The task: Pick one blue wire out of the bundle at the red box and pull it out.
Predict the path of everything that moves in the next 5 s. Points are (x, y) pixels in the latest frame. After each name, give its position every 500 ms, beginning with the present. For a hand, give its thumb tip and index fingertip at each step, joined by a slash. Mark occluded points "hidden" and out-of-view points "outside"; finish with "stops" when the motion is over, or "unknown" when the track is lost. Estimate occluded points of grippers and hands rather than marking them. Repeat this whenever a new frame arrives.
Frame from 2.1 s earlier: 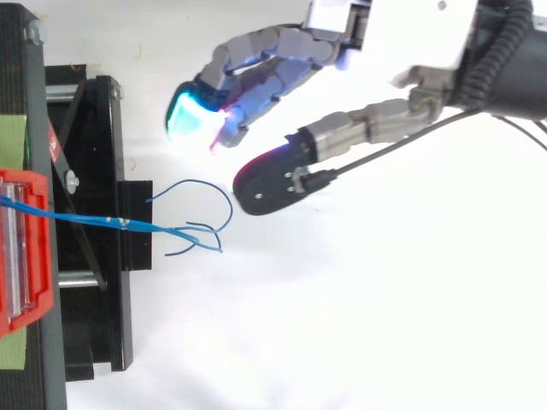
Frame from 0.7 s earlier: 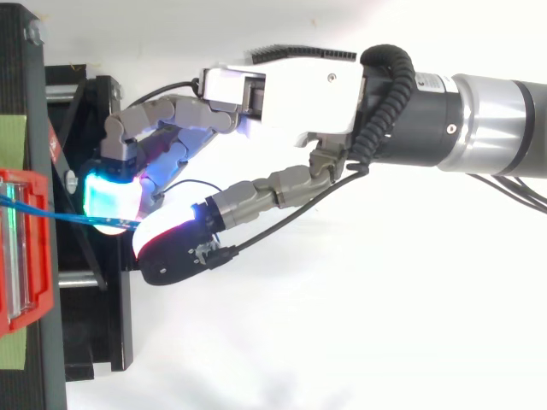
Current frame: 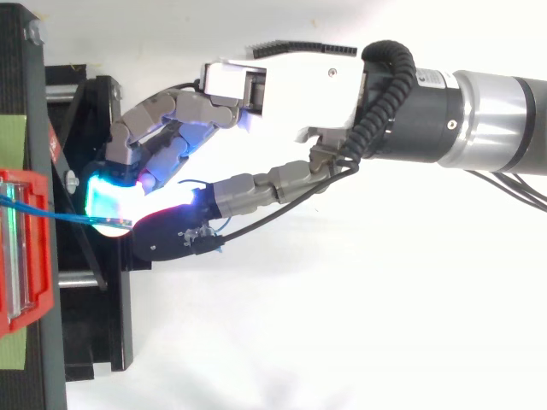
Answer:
blue wire: (120, 223) (122, 225) (125, 227) (130, 231) (137, 235) (147, 241) (157, 246) (162, 253) (163, 259) stops
blue wire: (141, 218) (142, 221) (146, 225) (151, 229) (157, 233) (167, 238) (176, 243) (181, 251) (184, 260) (184, 265) (186, 264)
blue wire: (109, 223) (111, 225) (114, 228) (118, 232) (124, 237) (134, 242) (143, 247) (148, 252) (150, 258) stops
robot hand: (137, 229)/(111, 227) (137, 237)/(113, 232) (136, 248)/(114, 239) (140, 251)/(121, 245) (151, 258)/(134, 250) (173, 268)/(156, 255) (195, 279)/(178, 259) (206, 290)/(190, 270) (211, 303)/(196, 283) (214, 310)/(198, 289) (210, 307)/(198, 289)

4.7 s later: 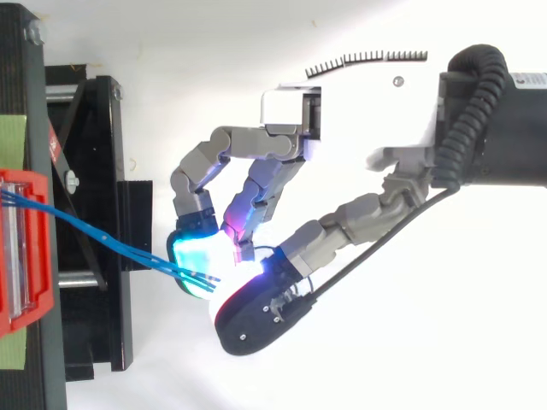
blue wire: (150, 261) (151, 262) (151, 263) (153, 265) (154, 266) (154, 267) (154, 267) (153, 268) (153, 269) stops
robot hand: (215, 311)/(198, 290) (208, 305)/(197, 289) (213, 309)/(198, 290) (186, 282)/(198, 290) (187, 286)/(197, 290) (192, 292)/(197, 290) (192, 291)/(197, 290) (198, 300)/(196, 292) (205, 307)/(194, 293) (216, 314)/(193, 294) (217, 320)/(193, 295)

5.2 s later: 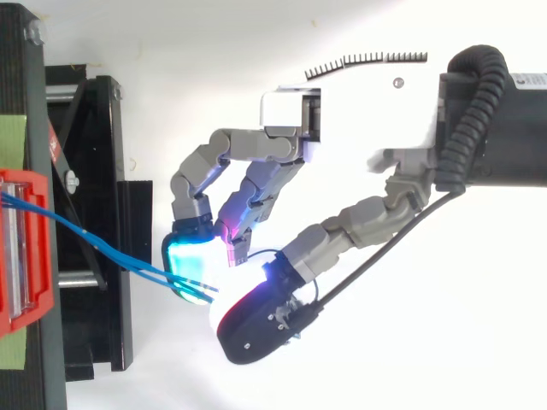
blue wire: (163, 273) (163, 276) (163, 279) (163, 282) (164, 280) (165, 278) (168, 278) (172, 279) (184, 255) (190, 243) (188, 248)
blue wire: (183, 272) (183, 274) (183, 277) (184, 280) (186, 278) (190, 277) (190, 278) (194, 278) (159, 255) (138, 248) (127, 242)
blue wire: (151, 272) (151, 275) (151, 278) (150, 281) (151, 280) (156, 277) (156, 277) (161, 278) (131, 253) (116, 244) (116, 245)
robot hand: (215, 321)/(192, 296) (213, 324)/(190, 297) (212, 327)/(187, 299) (211, 330)/(185, 301) (214, 337)/(187, 300) (192, 310)/(195, 297) (194, 311)/(196, 297) (196, 313)/(201, 297) (218, 292)/(224, 268) (229, 281)/(234, 253) (224, 287)/(230, 256)

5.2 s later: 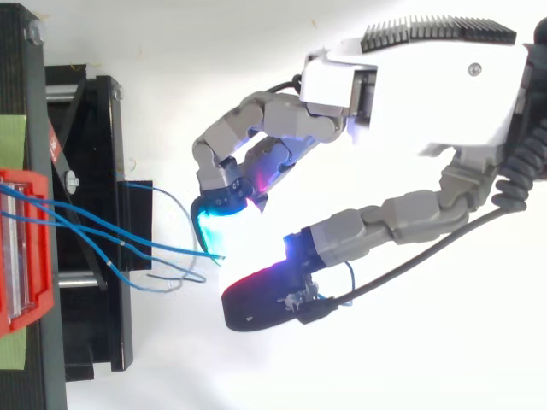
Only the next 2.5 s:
blue wire: (121, 237) (128, 236) (129, 234) (130, 231) stops

